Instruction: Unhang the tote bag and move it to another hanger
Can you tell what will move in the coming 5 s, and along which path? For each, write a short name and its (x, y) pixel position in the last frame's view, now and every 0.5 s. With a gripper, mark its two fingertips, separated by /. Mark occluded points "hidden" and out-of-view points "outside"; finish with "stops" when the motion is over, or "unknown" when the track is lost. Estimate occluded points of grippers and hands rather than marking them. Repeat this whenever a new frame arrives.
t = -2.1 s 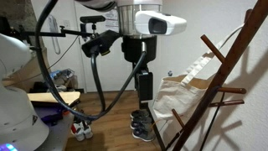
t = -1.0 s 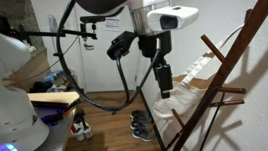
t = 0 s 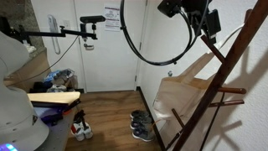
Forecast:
cream canvas tote bag: (185, 93) (185, 93) (185, 93) (185, 93) (185, 93) (185, 93) (185, 93) (185, 92) (186, 88) (190, 80) (193, 73)
black two-finger gripper: (213, 43)/(204, 41) (219, 35)/(209, 33) (223, 32)/(212, 31) (224, 33)/(214, 32) (227, 39)/(217, 37) (231, 41)/(223, 39) (232, 42)/(228, 40) (233, 40)/(231, 39) (235, 31)/(233, 30) (237, 12)/(235, 11) outside

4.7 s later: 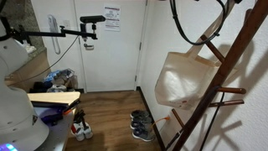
cream canvas tote bag: (191, 76) (193, 70) (191, 70) (186, 70) (184, 77) (180, 78) (178, 78) (172, 80) (166, 86) (163, 100) (163, 114)
black two-finger gripper: (239, 3)/(236, 3) outside outside outside (218, 11)/(216, 10) (217, 12)/(215, 11) (211, 13)/(209, 12) (203, 13)/(201, 13) (199, 18)/(197, 17) (204, 33)/(201, 32) (205, 46)/(203, 45)

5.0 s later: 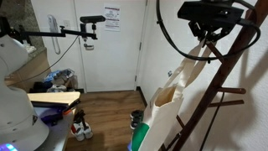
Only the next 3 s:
cream canvas tote bag: (163, 114) (166, 122) (174, 124) (176, 126) (176, 124) (174, 123) (173, 123)
black two-finger gripper: (205, 46)/(203, 45) (209, 55)/(206, 54) (215, 64)/(212, 63) (222, 67)/(210, 64) (247, 63)/(218, 57) (252, 53)/(218, 50) (249, 47)/(216, 45)

